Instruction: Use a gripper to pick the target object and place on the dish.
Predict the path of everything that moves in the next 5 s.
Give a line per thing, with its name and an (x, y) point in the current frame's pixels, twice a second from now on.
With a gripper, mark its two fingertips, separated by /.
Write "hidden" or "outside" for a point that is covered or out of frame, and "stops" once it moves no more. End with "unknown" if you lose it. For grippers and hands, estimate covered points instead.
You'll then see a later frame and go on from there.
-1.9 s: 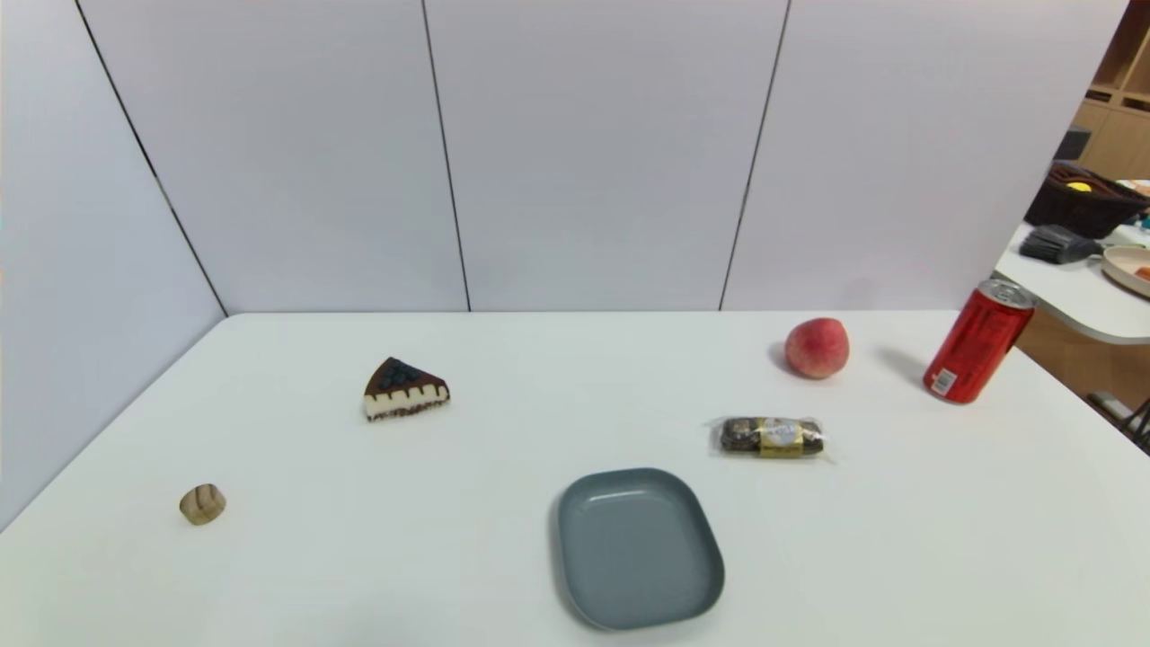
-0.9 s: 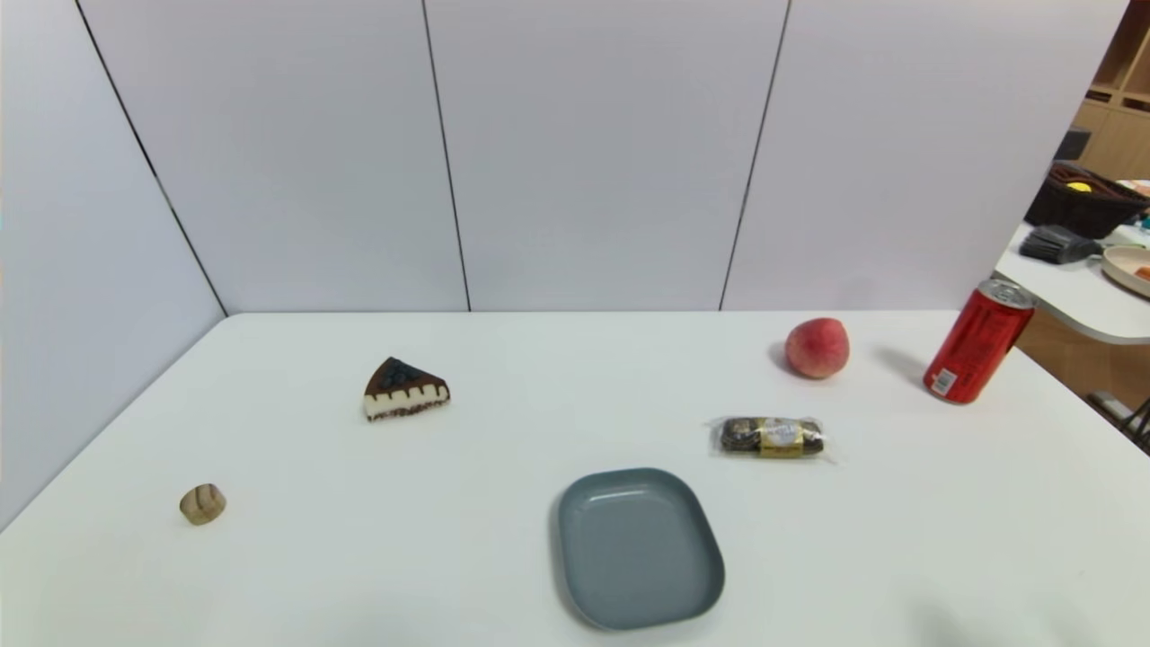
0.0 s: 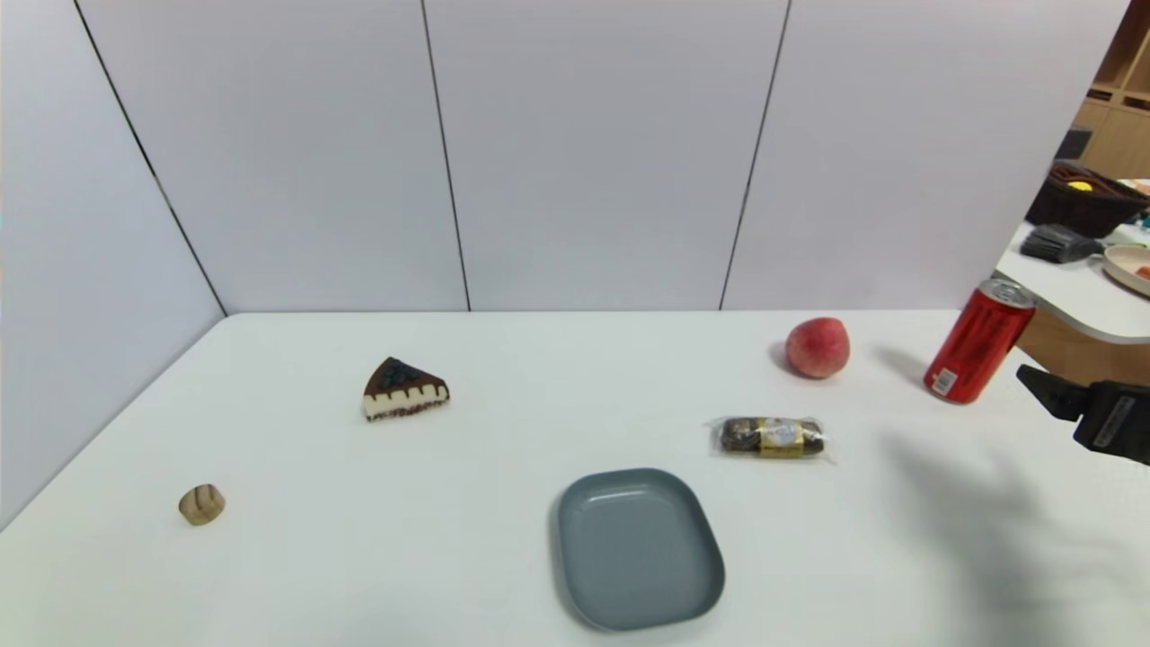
red soda can: (979, 340) (979, 340) (979, 340) (975, 339) (971, 338) (967, 337) (965, 326) (960, 316) (909, 329) (843, 373) (777, 398)
robot's right gripper: (1012, 364)/(1125, 381) (974, 342)/(1076, 353) (936, 316)/(1026, 325) (914, 308)/(998, 315) (914, 303)/(987, 310) (929, 307)/(974, 311) (933, 298)/(980, 303) (915, 283)/(963, 285) (857, 288)/(903, 281) (788, 352)/(824, 326) (714, 374)/(746, 340)

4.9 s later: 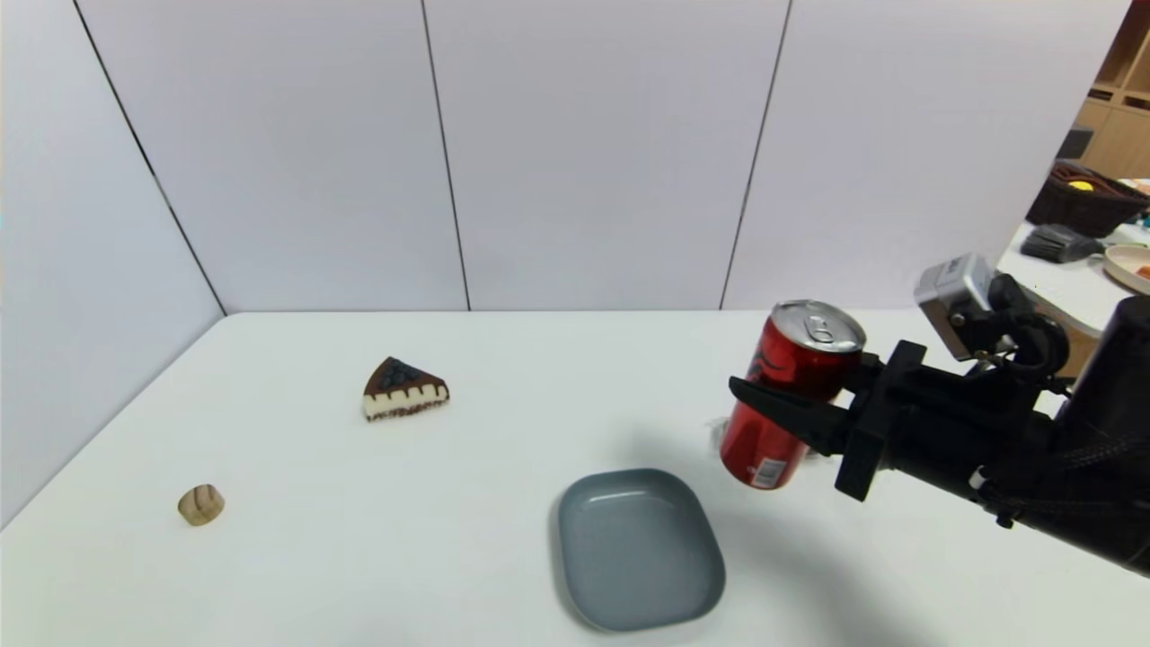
red soda can: (789, 394) (701, 430) (654, 467) (641, 476) (642, 485) (648, 494) stops
robot's right gripper: (725, 374)/(757, 340) (638, 418)/(669, 379) (593, 457)/(623, 414) (580, 468)/(610, 425) (577, 486)/(617, 426) (606, 493)/(654, 419) (665, 547)/(711, 451) (745, 535)/(793, 438) (911, 476)/(984, 411) (1073, 535)/outside (1108, 633)/outside

